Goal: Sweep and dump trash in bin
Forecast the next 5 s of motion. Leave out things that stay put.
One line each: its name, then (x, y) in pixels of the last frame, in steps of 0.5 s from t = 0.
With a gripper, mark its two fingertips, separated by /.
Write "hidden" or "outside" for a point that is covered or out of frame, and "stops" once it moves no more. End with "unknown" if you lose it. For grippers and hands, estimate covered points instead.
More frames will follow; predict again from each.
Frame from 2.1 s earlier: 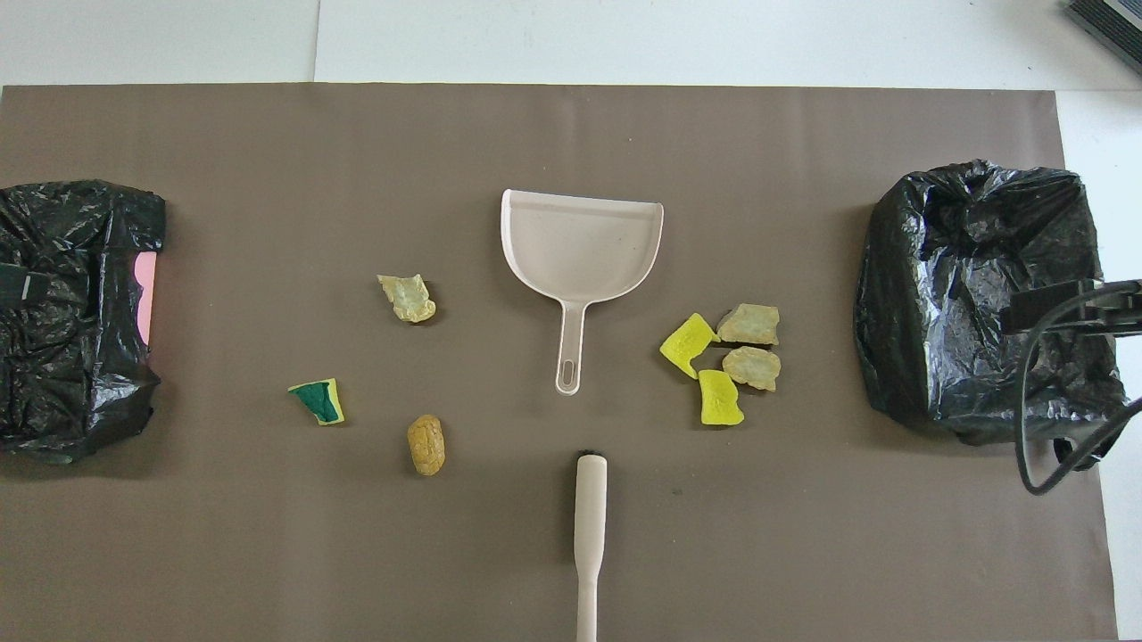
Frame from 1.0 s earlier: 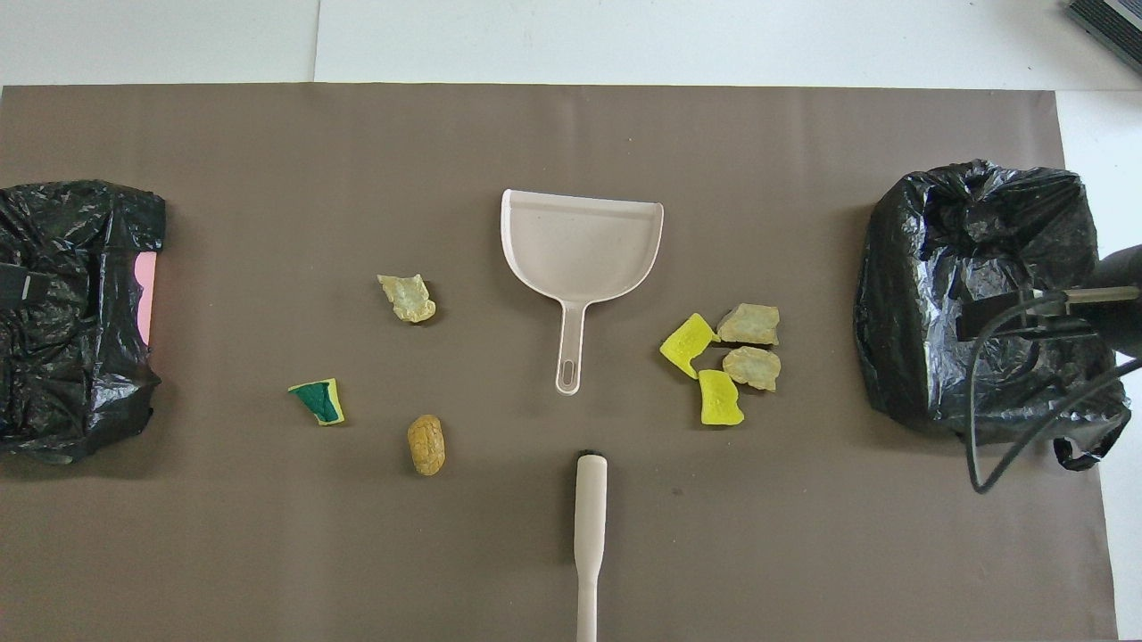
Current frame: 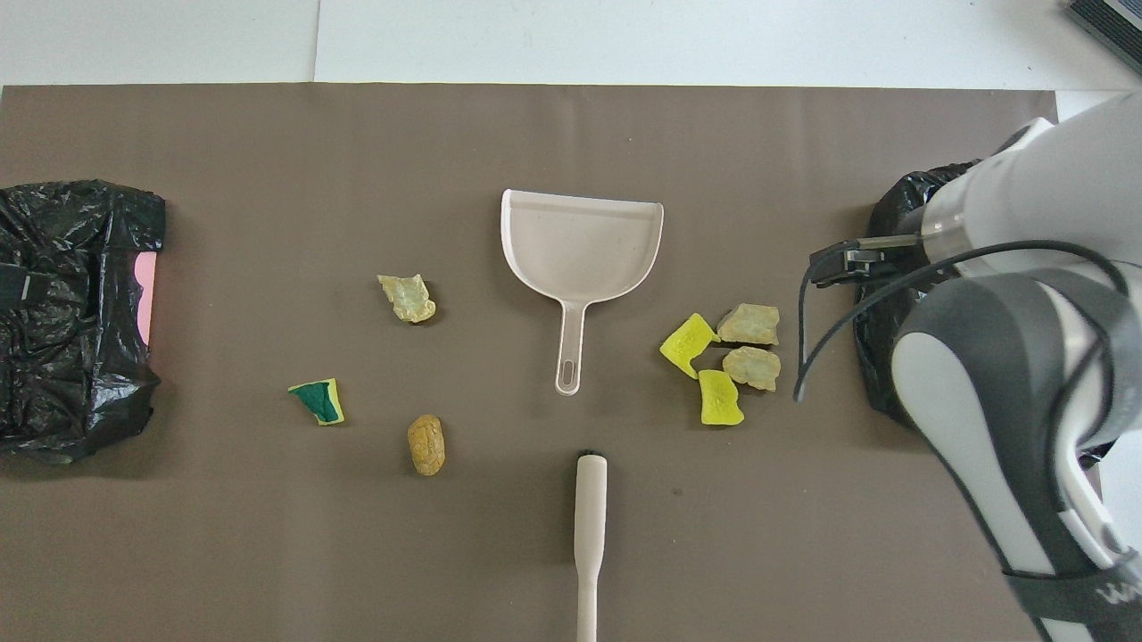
beige dustpan: (580, 262) (580, 262) (580, 263) (586, 253) (611, 228) (649, 219) (677, 248) (690, 292) (671, 311) (634, 317) (574, 344)
beige hand brush: (589, 551) (589, 551) (589, 551) (589, 551) (589, 551) (589, 551) (589, 551) (585, 551) (533, 530) (401, 468) (348, 494)
robot's left gripper: (24, 288)/outside (38, 301)/outside (132, 390)/(22, 364) (248, 459)/(150, 435) (426, 495)/(342, 480) (572, 564)/(497, 554) (617, 603)/(549, 593) (594, 609)/(562, 607) (544, 583)/(524, 585) (414, 501)/(393, 509) (369, 535)/(350, 545)
robot's right gripper: (692, 294)/(623, 284) (611, 316)/(545, 306) (602, 340)/(544, 334) (593, 338)/(570, 337) (690, 292)/(668, 302) (770, 274)/(757, 294) (792, 274)/(788, 297) (777, 288)/(777, 310) (763, 293)/(762, 315) (720, 302)/(719, 324) (644, 333)/(644, 355)

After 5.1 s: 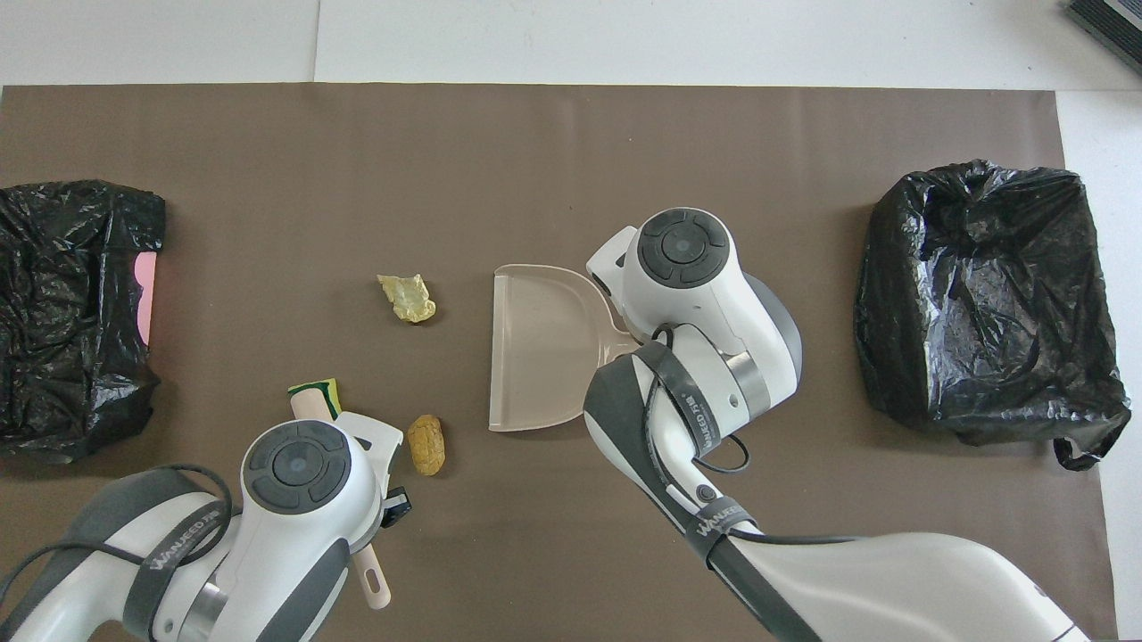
beige dustpan: (567, 348) (553, 355) (553, 355) (555, 353) (555, 353) (553, 353) (556, 356) (567, 373) stops
beige hand brush: (343, 498) (417, 505) (451, 459) (488, 410) (371, 458) (336, 490) (352, 481) (430, 443) (498, 458) (490, 438) (370, 324)
yellow-green sponge piece: (319, 401) (328, 437) (372, 402) hidden (371, 403) (371, 403) (384, 394) (457, 371) (567, 410) stops
brown nugget: (426, 444) (426, 444) (456, 409) (552, 324) (553, 321) (553, 321) (557, 324) (567, 341) stops
robot's left gripper: (375, 540)/(356, 550) (451, 526)/(435, 538) (493, 471)/(477, 482) (513, 438)/(496, 447) (394, 490)/(375, 498) (355, 525)/(336, 533) (397, 480)/(379, 487) (452, 477)/(434, 481) (513, 496)/(494, 495) (417, 399)/(397, 398) (304, 314)/(285, 310)
robot's right gripper: (640, 336)/(640, 358) (637, 341)/(636, 363) (638, 341)/(637, 363) (639, 341)/(638, 363) (639, 342)/(638, 363) (638, 346)/(637, 368) (642, 349)/(641, 371) (653, 374)/(650, 396) stops

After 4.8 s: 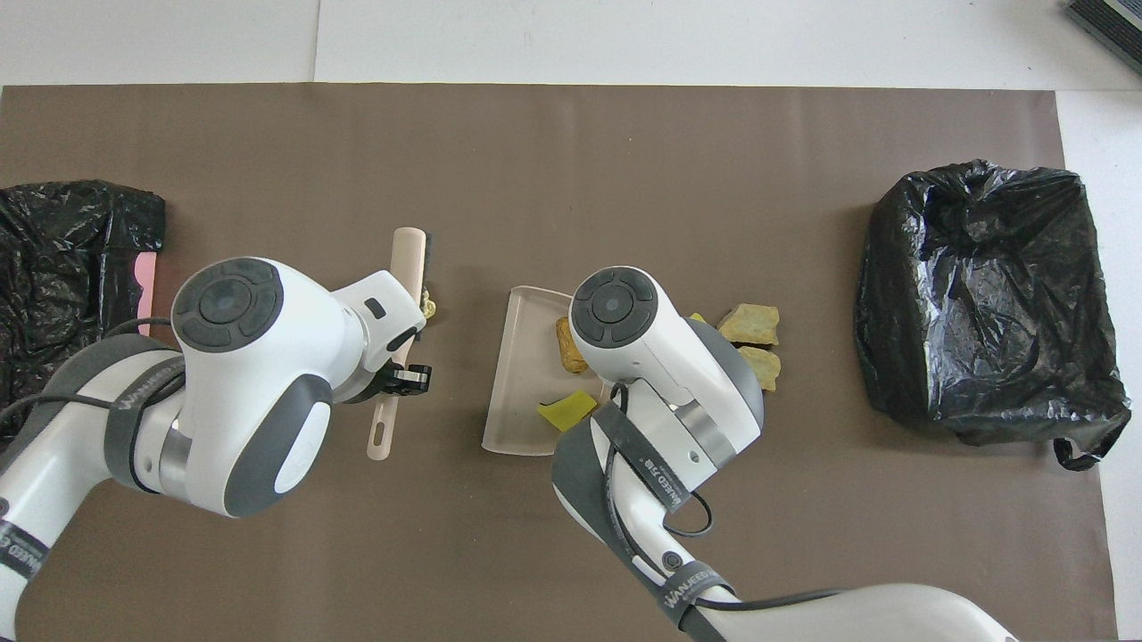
beige dustpan: (573, 374) (573, 374) (573, 374) (573, 374) (573, 374) (682, 332) (797, 288) (998, 283) (1064, 289) (1075, 303) (1093, 282)
beige hand brush: (396, 341) (341, 305) (347, 330) (428, 371) (418, 404) (449, 470) (486, 539) (516, 563) (522, 567) (531, 564) (534, 564)
pale crumpled food scrap: (407, 298) (407, 298) (427, 310) (507, 339) (539, 351) (652, 307) (770, 260) (961, 261) (1022, 269) (1014, 289) (985, 300)
yellow-green sponge piece: (567, 410) (567, 410) (567, 410) (567, 410) (567, 410) (675, 377) (788, 341) (986, 339) (1051, 344) (1063, 347) (1077, 336)
brown nugget: (573, 344) (573, 344) (573, 344) (582, 348) (587, 350) (705, 309) (828, 267) (1027, 259) (1089, 264) (1074, 268) (1031, 302)
robot's left gripper: (347, 343)/(327, 340) (300, 323)/(282, 316) (363, 387)/(348, 377) (454, 433)/(438, 423) (409, 444)/(391, 439) (440, 487)/(421, 485) (490, 586)/(471, 586) (530, 636)/(510, 637) (544, 630)/(509, 633) (553, 538)/(480, 534) (434, 357)/(348, 343)
robot's right gripper: (656, 378)/(652, 399) (656, 378)/(652, 399) (656, 378)/(652, 399) (656, 378)/(652, 399) (656, 378)/(652, 399) (711, 351)/(705, 374) (907, 319)/(899, 345) (1140, 308)/(1135, 334) outside outside outside

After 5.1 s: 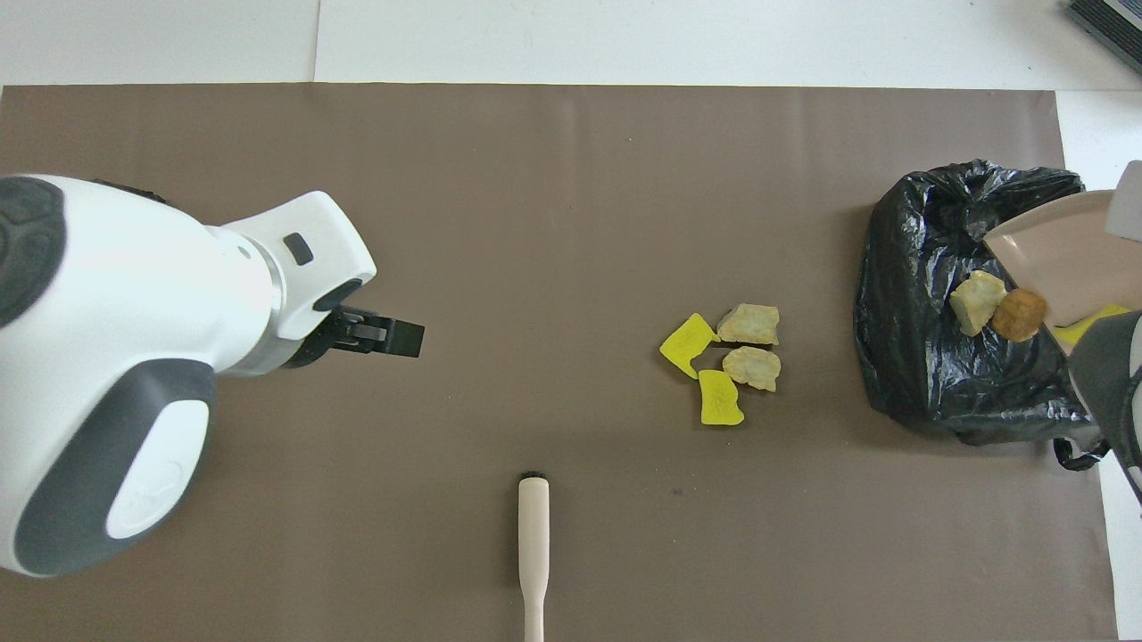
beige dustpan: (1099, 273) (1098, 272) (1095, 270) (1068, 260) (879, 240) (763, 242) (584, 254) (549, 251) (528, 255) stops
yellow-green sponge piece: (1081, 332) (1068, 340) (1043, 354) (1012, 358) stops
brown nugget: (1019, 314) hidden hidden (1051, 360) hidden hidden (1051, 360) stops
robot's left gripper: (385, 327)/(294, 312) (187, 283)/(74, 268) (123, 285)/(8, 267) (107, 284)/outside (77, 289)/outside (72, 286)/outside (67, 284)/outside (66, 325)/outside (65, 328)/outside (77, 315)/outside (273, 280)/(174, 263)
robot's right gripper: outside outside outside outside (999, 267)/(986, 297) (740, 344)/(716, 358) (582, 345)/(557, 346) (541, 328)/(518, 326) (533, 338)/(511, 337) (581, 372)/(510, 372) (576, 494)/(499, 502)

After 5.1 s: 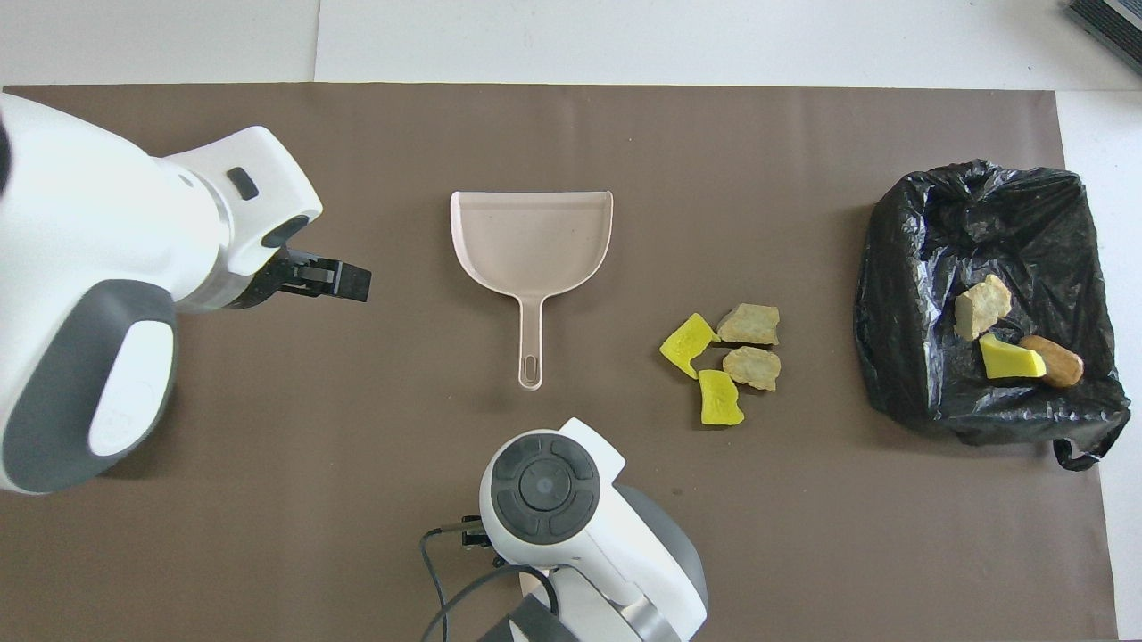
beige dustpan: (530, 262) (530, 262) (530, 262) (530, 262) (529, 256) (525, 255) (524, 296) (534, 335) (551, 370) (558, 388) (552, 396)
beige hand brush: (534, 564) (534, 564) (534, 564) (535, 564) (594, 537) (708, 475) (811, 385) (828, 357) (737, 388) (668, 405) (696, 430)
yellow-green sponge piece: (687, 344) (687, 344) (687, 344) (687, 344) (687, 344) (687, 344) (687, 344) (687, 344) (594, 384) (546, 405) (541, 410)
yellow-green sponge piece: (719, 398) (719, 398) (719, 398) (719, 398) (719, 398) (719, 398) (719, 398) (719, 398) (686, 429) (667, 447) (672, 447)
pale crumpled food scrap: (749, 325) (749, 325) (749, 325) (749, 325) (749, 325) (749, 325) (749, 325) (749, 325) (675, 352) (615, 371) (584, 376)
pale crumpled food scrap: (751, 367) (751, 367) (751, 367) (751, 367) (751, 367) (751, 367) (751, 367) (751, 367) (687, 396) (646, 422) (635, 432)
robot's left gripper: (341, 283)/(249, 267) (519, 315)/(443, 307) (551, 339)/(484, 336) (553, 336)/(492, 335) (535, 328)/(513, 328) (484, 330)/(462, 321) (451, 354)/(438, 335) (447, 386)/(441, 364) (468, 413)/(463, 391) (465, 421)/(460, 399) (461, 422)/(457, 400)
robot's right gripper: (569, 524)/(493, 532) (578, 622)/(507, 633) outside outside (618, 598)/(598, 602) (742, 518)/(721, 522) (848, 428)/(827, 432) (843, 402)/(824, 408) (746, 436)/(729, 442) (643, 456)/(626, 459) (699, 457)/(680, 460)

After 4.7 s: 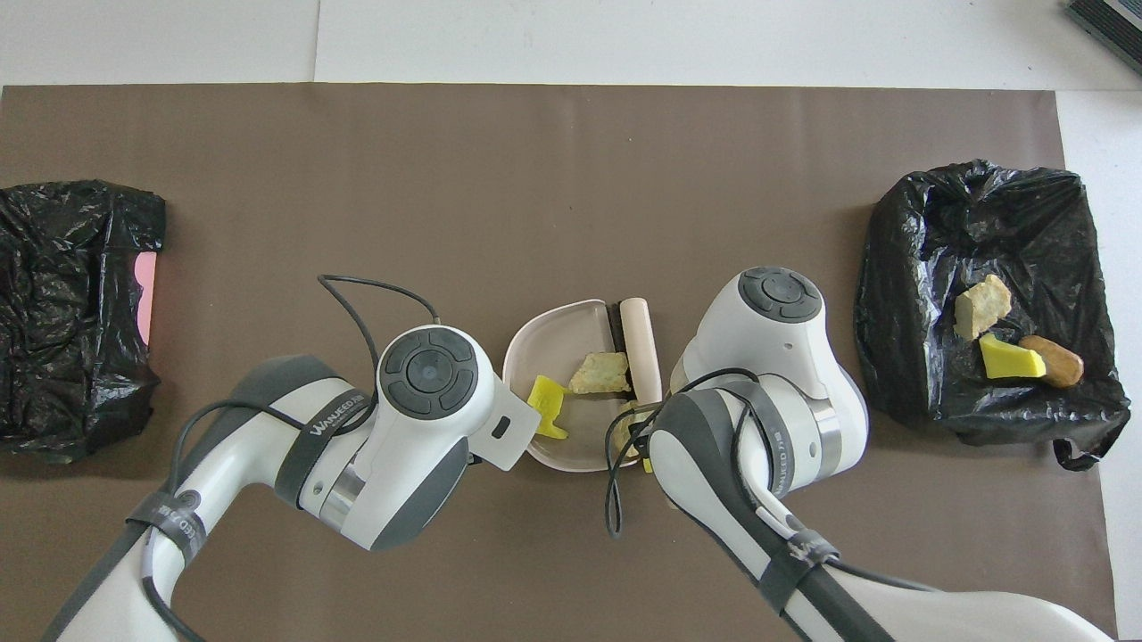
beige dustpan: (557, 389) (549, 401) (544, 409) (539, 413) (532, 416) (521, 413) (477, 391) (384, 365) (188, 321) (26, 297) (5, 317)
beige hand brush: (653, 407) (723, 445) (714, 471) (641, 487) (607, 486) (616, 486) (606, 517) (583, 547) (582, 555) stops
yellow-green sponge piece: (544, 407) (538, 412) (530, 416) (522, 419) (519, 418) (514, 411) (465, 389) (371, 363) (171, 329) (16, 303) hidden
yellow-green sponge piece: (666, 449) (675, 446) (649, 449) (595, 458) (563, 469) (548, 475) (499, 460) (405, 440) (210, 402) (36, 364) (0, 364)
pale crumpled food scrap: (600, 374) (574, 377) (560, 381) (555, 386) (549, 385) (540, 378) (496, 356) (407, 327) (199, 281) (34, 244) hidden
pale crumpled food scrap: (641, 430) (632, 433) (606, 435) (566, 435) (553, 436) (556, 439) (514, 426) (422, 403) (226, 358) (45, 320) (4, 326)
robot's left gripper: (464, 422)/(460, 399) (457, 423)/(454, 400) (443, 434)/(441, 411) (441, 436)/(440, 413) (439, 435)/(438, 412) (421, 426)/(420, 403) (385, 407)/(384, 384) (206, 369)/(208, 343) outside outside outside
robot's right gripper: (622, 459)/(605, 462) (757, 481)/(737, 483) (774, 555)/(755, 557) (673, 544)/(655, 546) (598, 548)/(580, 550) (654, 544)/(633, 547) (617, 597)/(595, 597) (584, 629)/(564, 629) (590, 635)/(570, 634) (617, 583)/(556, 581) (706, 412)/(633, 406)

